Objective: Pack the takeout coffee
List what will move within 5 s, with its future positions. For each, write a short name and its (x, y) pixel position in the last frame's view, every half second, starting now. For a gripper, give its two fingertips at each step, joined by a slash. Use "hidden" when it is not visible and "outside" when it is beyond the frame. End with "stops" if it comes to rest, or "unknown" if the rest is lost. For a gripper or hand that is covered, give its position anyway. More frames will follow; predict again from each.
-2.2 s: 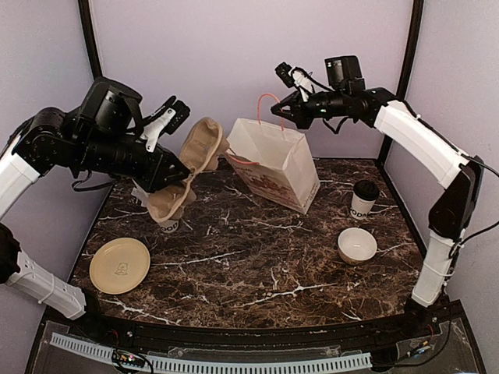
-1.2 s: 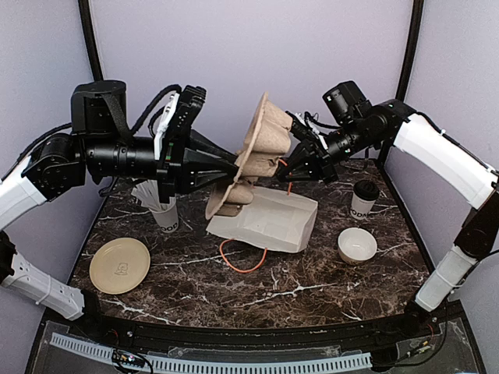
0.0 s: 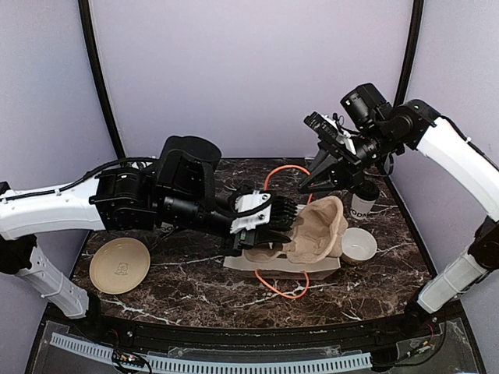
white paper bag with orange handles: (282, 245) (289, 249) (288, 244) (286, 244) (280, 245) (266, 250) (255, 258) stops
brown pulp cup carrier: (295, 232) (292, 235) (289, 240) (289, 241) (284, 243) (278, 245) hidden hidden hidden hidden hidden
robot's left gripper: (289, 230)/(288, 238) (286, 234)/(286, 241) (281, 242)/(281, 249) (284, 241)/(285, 248) (278, 241)/(278, 248) (265, 246)/(265, 253) (254, 256)/(255, 264) (255, 269)/(255, 276) (253, 278)/(253, 288) (256, 253)/(259, 270) (256, 202)/(261, 225)
robot's right gripper: (300, 190)/(299, 189) (303, 197)/(302, 196) (303, 195)/(298, 188) (333, 165)/(323, 151) (300, 205)/(305, 201) (274, 244)/(277, 238) (270, 263)/(271, 257) (292, 220)/(294, 213) (300, 214)/(303, 206) (305, 207)/(308, 197) (313, 197)/(316, 188)

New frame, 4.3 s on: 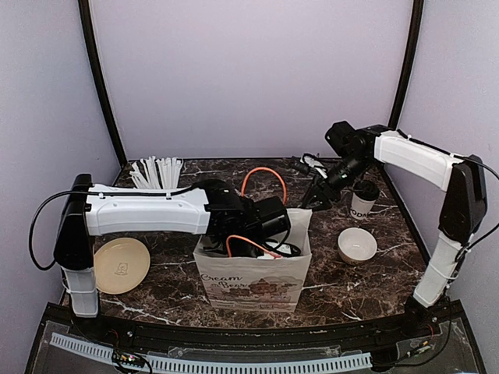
white paper bag with orange handles: (253, 260) (253, 260) (253, 260) (253, 257) (261, 229) (274, 223) (274, 268) (276, 245) (275, 223) (272, 216) (271, 212)
robot's left gripper: (252, 271)/(254, 286) (261, 220)/(265, 240) (221, 151)/(227, 182) (252, 174)/(257, 189) (262, 156)/(262, 158) (262, 194)/(262, 195) (272, 234)/(273, 236) (278, 181)/(278, 183) (277, 162)/(278, 164) (271, 155)/(276, 161) (270, 154)/(275, 161)
robot's right gripper: (303, 212)/(305, 202) (311, 199)/(314, 190) (317, 192)/(320, 183) (320, 193)/(323, 184) (343, 177)/(350, 172) (347, 183)/(354, 179) (351, 184)/(360, 177) (357, 178)/(371, 169) (356, 189)/(372, 180) stops

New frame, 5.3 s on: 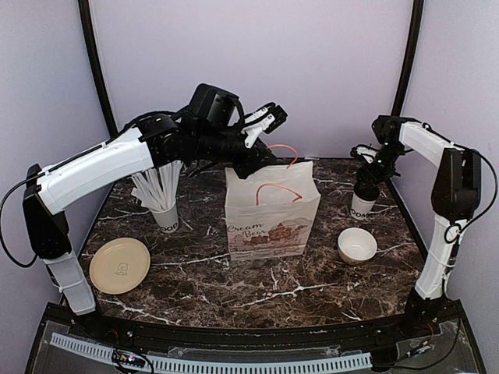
white paper bag with orange handles: (271, 212) (271, 212) (271, 211) (270, 210) (272, 215) (267, 222) (264, 221) (269, 222) (269, 223) (264, 225) (260, 224)
white coffee cup with black lid: (363, 199) (362, 192) (352, 162) (338, 152) (303, 170) (282, 201) (282, 201) (260, 216) (258, 216) (265, 202) (268, 187)
robot's left gripper: (270, 154)/(275, 161) (271, 156)/(274, 160) (271, 147)/(271, 148) (271, 149)/(271, 150) (273, 155)/(274, 156) (272, 161)/(273, 162) (270, 158)/(270, 159) (268, 150)/(268, 151) (264, 153)/(272, 166) (228, 130)/(246, 151) (244, 166)/(264, 179)
robot's right gripper: (360, 191)/(375, 184) (362, 190)/(375, 183) (360, 154)/(371, 141) (372, 145)/(374, 124) (328, 167)/(328, 142) (286, 204)/(289, 172) (295, 208)/(297, 175) (269, 227)/(267, 194) (253, 222)/(252, 190) (272, 210)/(274, 178) (279, 198)/(283, 167)

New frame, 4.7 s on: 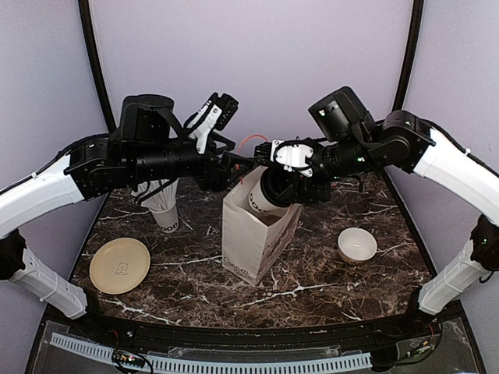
white paper bag with orange handles: (260, 226) (260, 223) (259, 221) (259, 219) (260, 211) (267, 213) (272, 216) (276, 228) (285, 236) (281, 243) (282, 248)
brown pulp cup carrier: hidden hidden hidden hidden hidden hidden (267, 228) hidden hidden (274, 242) (277, 245)
white coffee cup with black lid: (271, 191) (266, 184) (288, 142) (332, 113) (319, 135) (302, 157) (296, 192) (281, 228) (265, 237) (287, 234) (288, 238)
robot's left gripper: (234, 146)/(253, 165) (237, 158)/(253, 165) (218, 128)/(241, 135) (233, 138)/(239, 139) (264, 130)/(265, 131) (278, 135)/(279, 136) (275, 132)/(283, 140) (243, 126)/(260, 141) (218, 119)/(238, 131) (216, 119)/(236, 131) (220, 140)/(238, 150)
robot's right gripper: (280, 199)/(283, 167) (279, 191)/(283, 160) (300, 147)/(309, 118) (342, 122)/(356, 99) (331, 142)/(341, 117) (316, 166)/(320, 137) (307, 201)/(306, 170) (298, 235)/(291, 202) (276, 243)/(269, 210) (302, 245)/(296, 213) (304, 254)/(299, 223)

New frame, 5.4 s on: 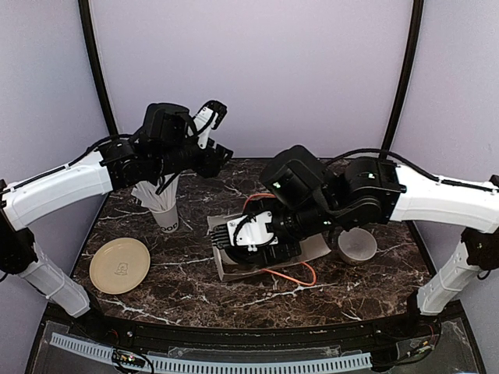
white paper bag with orange handles: (269, 243) (265, 242) (273, 261) (274, 269) (274, 267) (274, 265) (273, 263) (273, 262) (266, 248) (257, 237) (254, 235)
brown pulp cup carrier: hidden (254, 251) (260, 255) (263, 259) (261, 259) (259, 258) (257, 258) (257, 257) (256, 253) hidden hidden
white coffee cup with black lid: (244, 246) (274, 236) (290, 244) (290, 255) (289, 250) (286, 250) (282, 250) (278, 251) hidden hidden hidden
robot's left gripper: (212, 143)/(231, 154) (202, 143)/(221, 154) (206, 145)/(224, 156) (215, 151)/(232, 161) (215, 149)/(233, 160) (217, 152)/(235, 163) (217, 152)/(234, 163) (216, 154)/(232, 165) (212, 163)/(228, 173) (193, 159)/(210, 169) (187, 160)/(204, 170)
robot's right gripper: (249, 257)/(242, 223) (271, 258)/(265, 224) (294, 269)/(285, 238) (302, 277)/(291, 247) (301, 267)/(293, 238) (293, 262)/(288, 232) (293, 269)/(287, 240) (290, 269)/(283, 242) (281, 262)/(275, 234) (273, 254)/(266, 228) (273, 248)/(266, 226)

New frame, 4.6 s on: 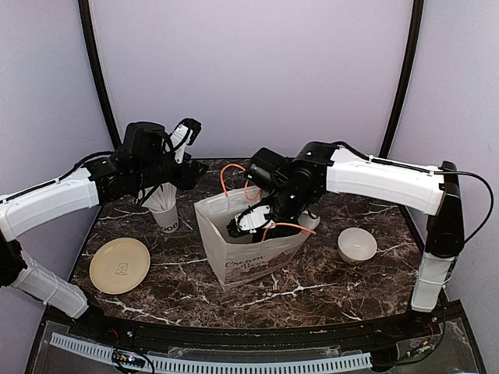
white paper bag with orange handles: (254, 235) (253, 235) (253, 237) (252, 236) (251, 221) (257, 215) (254, 208) (253, 207) (251, 203) (250, 201) (248, 200)
robot's left gripper: (190, 158)/(207, 167) (188, 159)/(205, 169) (184, 155)/(201, 164) (188, 156)/(204, 166) (205, 163)/(216, 173) (210, 167)/(220, 180) (221, 159)/(234, 173) (227, 153)/(241, 168) (226, 148)/(236, 162) (219, 139)/(229, 157) (237, 141)/(240, 145)
robot's right gripper: (273, 252)/(266, 227) (273, 245)/(266, 224) (269, 249)/(264, 227) (266, 248)/(262, 224) (260, 237)/(255, 204) (263, 239)/(259, 207) (267, 221)/(266, 189) (271, 216)/(272, 184) (266, 217)/(266, 185) (262, 219)/(261, 186) (262, 218)/(260, 186)

